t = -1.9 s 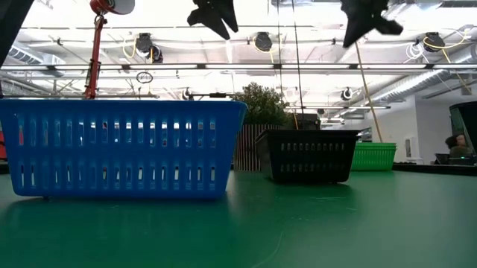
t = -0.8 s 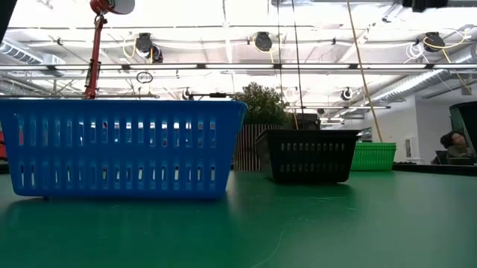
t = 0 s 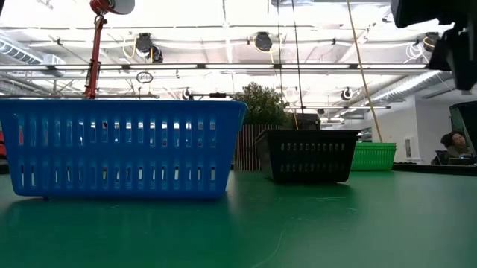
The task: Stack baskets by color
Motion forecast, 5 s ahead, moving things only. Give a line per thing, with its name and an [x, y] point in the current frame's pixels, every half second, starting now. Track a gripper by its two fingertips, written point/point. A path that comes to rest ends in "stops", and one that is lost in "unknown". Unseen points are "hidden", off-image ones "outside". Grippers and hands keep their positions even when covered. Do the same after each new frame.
robot's right gripper: [467, 61]/[457, 83] [474, 66]/[461, 89] outside/[465, 88] outside outside outside outside outside outside outside outside

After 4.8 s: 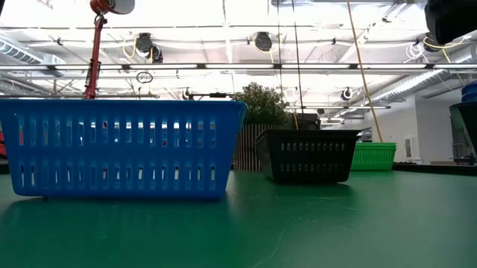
blue plastic basket: [473, 92] [474, 96] [472, 90] [467, 90] [463, 94] [458, 99] [457, 109] [453, 144] stops
blue plastic basket: [473, 103] [475, 105] [472, 101] [467, 105] [462, 108] [457, 111] [456, 121] [453, 153] stops

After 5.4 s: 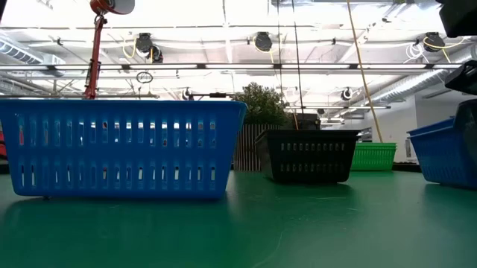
blue plastic basket: [452, 144] [445, 144] [443, 141] [443, 130] [437, 113] [425, 81] [420, 52] [416, 49] [413, 44] [392, 31] [300, 9]
blue plastic basket: [452, 153] [445, 154] [443, 151] [442, 141] [437, 131] [431, 126] [431, 121] [431, 124] [431, 130] [431, 146] [431, 146]
black plastic basket: [472, 131] [472, 131] [472, 131] [470, 135] [465, 141] [466, 127] [473, 102] [474, 100] [475, 98] hidden hidden
robot's left gripper: outside outside outside outside outside outside outside [351, 13]/outside [390, 11]/outside outside outside
robot's right gripper: outside outside outside outside outside [437, 29]/[437, 29] [430, 18]/[430, 18] [428, 13]/[428, 13] [421, 10]/[421, 10] outside outside

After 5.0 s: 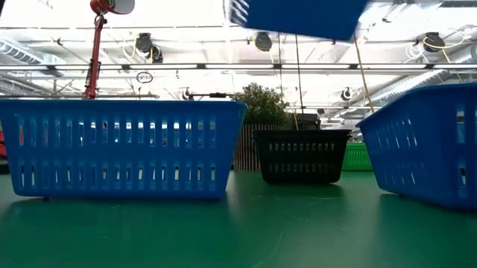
blue plastic basket: [121, 149] [121, 149] [121, 149] [123, 149] [133, 151] stops
blue plastic basket: [300, 9] [215, 2] [184, 22] [157, 49] [147, 103] [141, 129] [137, 136] [136, 141] stops
robot's left gripper: outside outside outside [106, 0]/outside [100, 60]/[89, 57] [105, 70]/[63, 60] [119, 8]/outside [144, 18]/outside [150, 25]/[154, 2] stops
robot's right gripper: outside outside outside outside outside outside outside outside outside/[439, 22] outside outside

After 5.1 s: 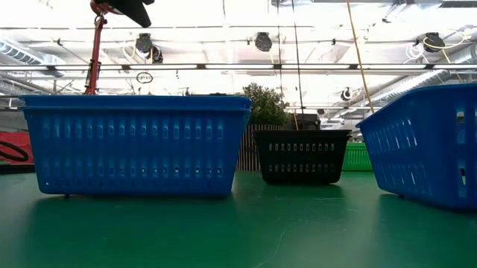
blue plastic basket: [431, 146] [432, 127] [433, 149] [433, 149] [431, 149] [427, 149] stops
robot's left gripper: [150, 25]/[152, 3] [149, 26]/[152, 3] [149, 26]/[151, 4] [150, 27]/[154, 5] [152, 28]/[155, 7] [152, 27]/[156, 7] [152, 28]/[156, 7] [154, 29]/[158, 9] [155, 29]/[160, 9] [156, 29]/[163, 9] [157, 29]/[165, 9]

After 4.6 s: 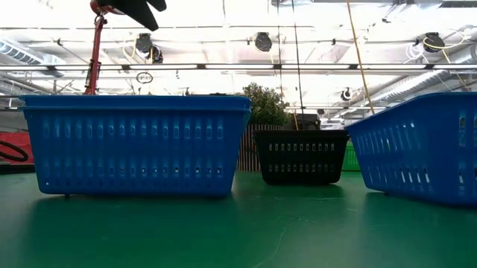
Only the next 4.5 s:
black plastic basket: hidden hidden hidden [291, 28] [294, 66] [293, 104] [300, 104] [301, 131] [303, 152] [303, 152]
robot's right gripper: outside outside outside [324, 26]/[325, 26] [325, 63]/[326, 63] [329, 100]/[329, 101] [338, 105]/[338, 105] [338, 106]/[343, 110] [333, 93]/[349, 108] [377, 41]/[396, 62]

